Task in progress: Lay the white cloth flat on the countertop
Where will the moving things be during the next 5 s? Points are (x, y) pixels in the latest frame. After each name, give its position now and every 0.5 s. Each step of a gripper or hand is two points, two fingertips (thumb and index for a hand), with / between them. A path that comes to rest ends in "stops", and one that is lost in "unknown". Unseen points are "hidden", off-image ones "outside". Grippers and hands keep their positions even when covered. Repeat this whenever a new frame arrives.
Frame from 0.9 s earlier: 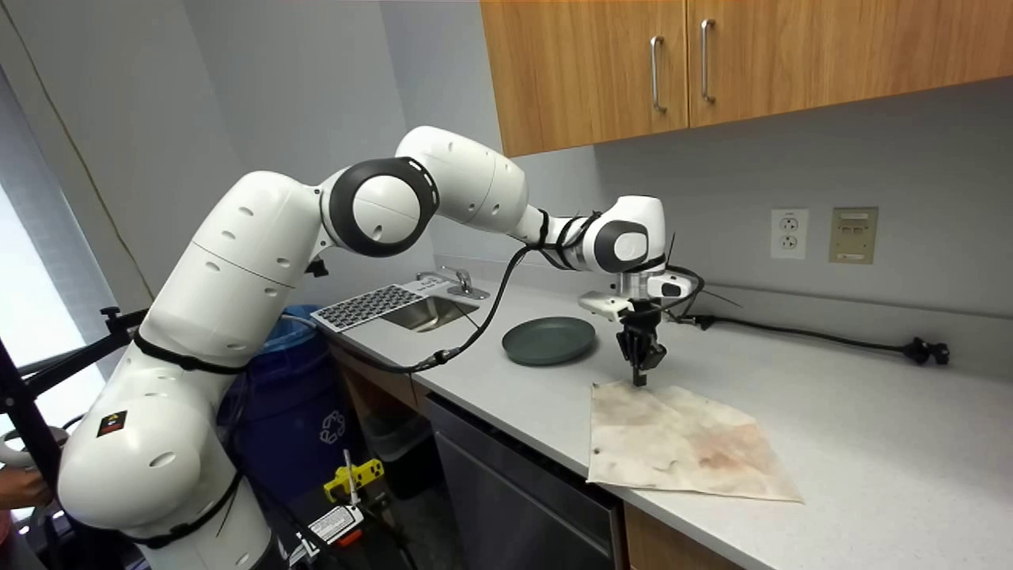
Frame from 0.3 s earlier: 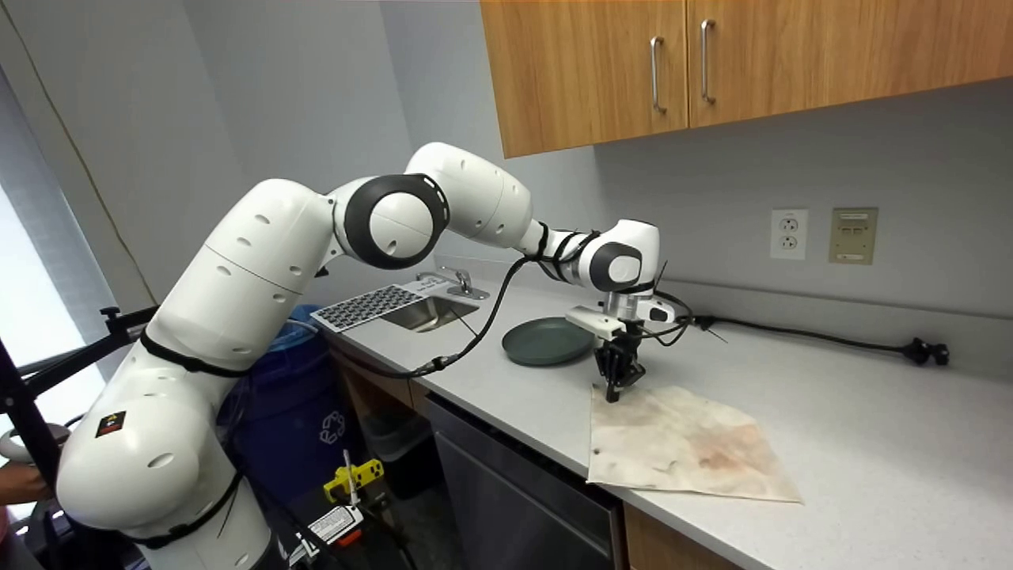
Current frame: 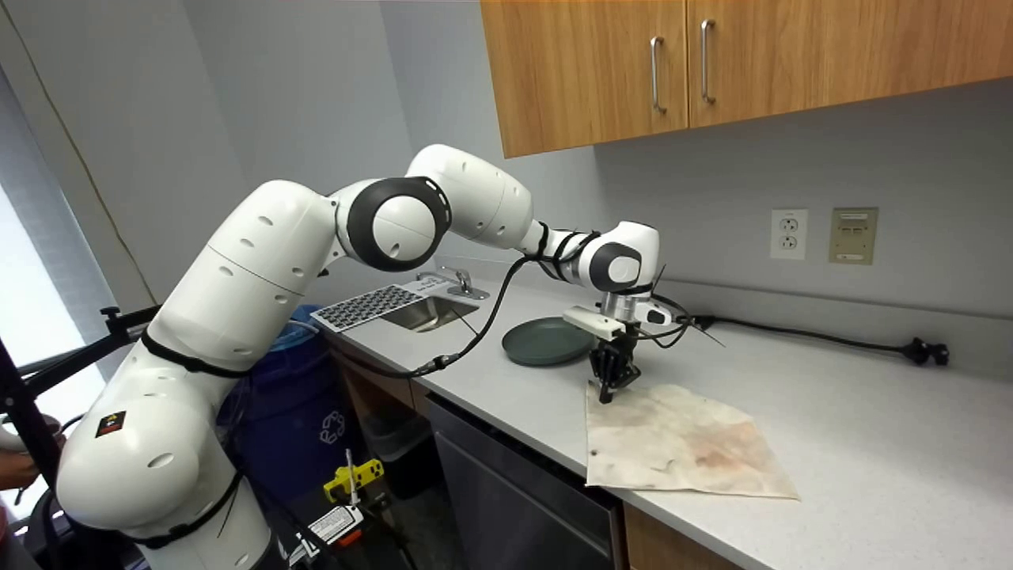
stained white cloth: (679, 440) (643, 429) (620, 424) stops
human hand: (22, 443)/(43, 461) (29, 418)/(56, 420) (44, 394)/(76, 385) outside outside outside outside outside outside outside outside
gripper: (607, 403)/(606, 403) (572, 400)/(572, 399) (555, 396)/(553, 395) (573, 391)/(552, 382) (574, 365)/(542, 354) (553, 356)/(522, 345) (549, 359)/(516, 354) (539, 335)/(507, 342) (531, 295)/(502, 309) (532, 279)/(503, 294) (532, 279)/(503, 293)

